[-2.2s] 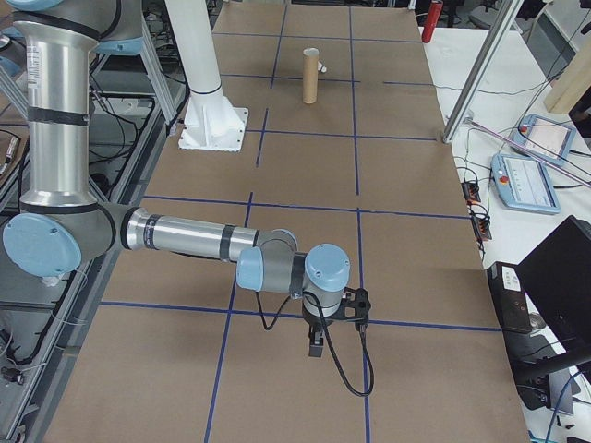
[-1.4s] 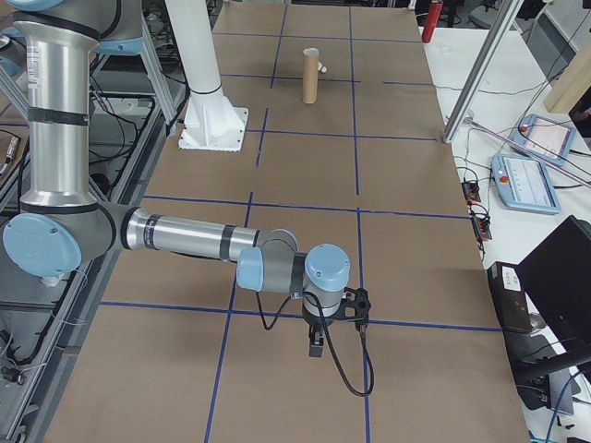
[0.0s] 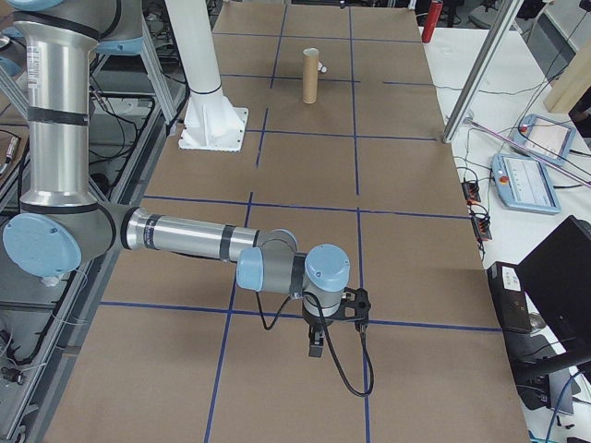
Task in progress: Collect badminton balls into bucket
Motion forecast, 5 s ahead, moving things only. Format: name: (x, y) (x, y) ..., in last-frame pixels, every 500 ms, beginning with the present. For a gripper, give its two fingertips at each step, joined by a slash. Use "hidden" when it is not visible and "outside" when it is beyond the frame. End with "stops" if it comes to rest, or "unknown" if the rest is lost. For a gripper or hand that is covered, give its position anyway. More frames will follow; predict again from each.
left black gripper (far arm): (342, 8)/(344, 6) (330, 23)/(337, 20) (318, 37)/(329, 35) (312, 45)/(326, 43) (308, 52)/(325, 50) (307, 56)/(324, 55) (308, 58)/(323, 58) (311, 60)/(323, 60) (313, 60)/(322, 60) (312, 58)/(320, 58) (311, 52)/(317, 53)

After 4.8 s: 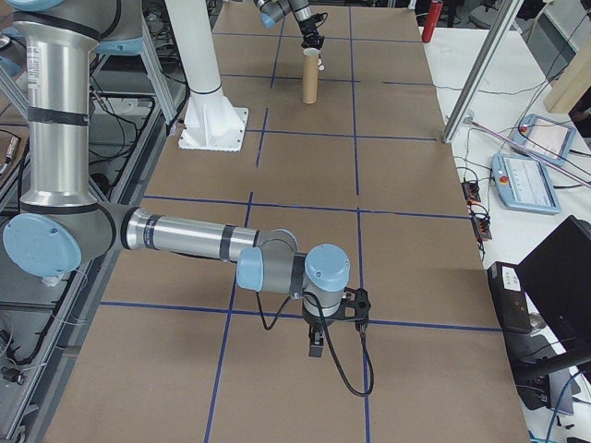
white shuttlecock: (318, 63) (312, 52) (309, 39) (310, 30) (311, 29) (311, 33) (310, 37) (310, 41) hidden hidden hidden
left black gripper (far arm): (312, 56)/(319, 56) (309, 46)/(315, 48) (307, 33)/(311, 36) (309, 25)/(312, 28) (311, 26)/(314, 28) (312, 31)/(314, 34) (312, 36)/(314, 39) (313, 41)/(314, 44) (313, 46)/(316, 47) (314, 51)/(320, 49) (320, 39)/(325, 37)

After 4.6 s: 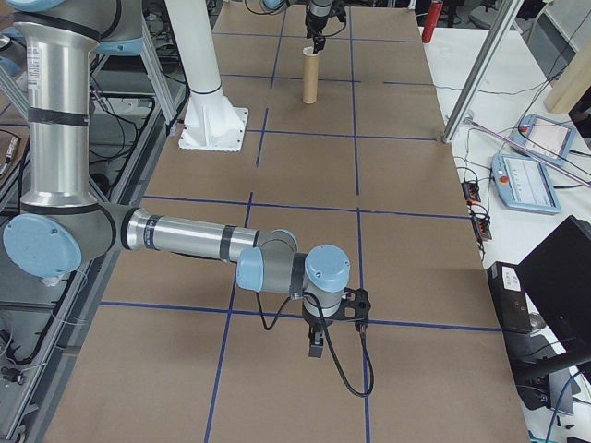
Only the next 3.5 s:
left black gripper (far arm): (314, 53)/(320, 50) (322, 34)/(327, 32) (330, 17)/(333, 17) outside outside outside outside outside

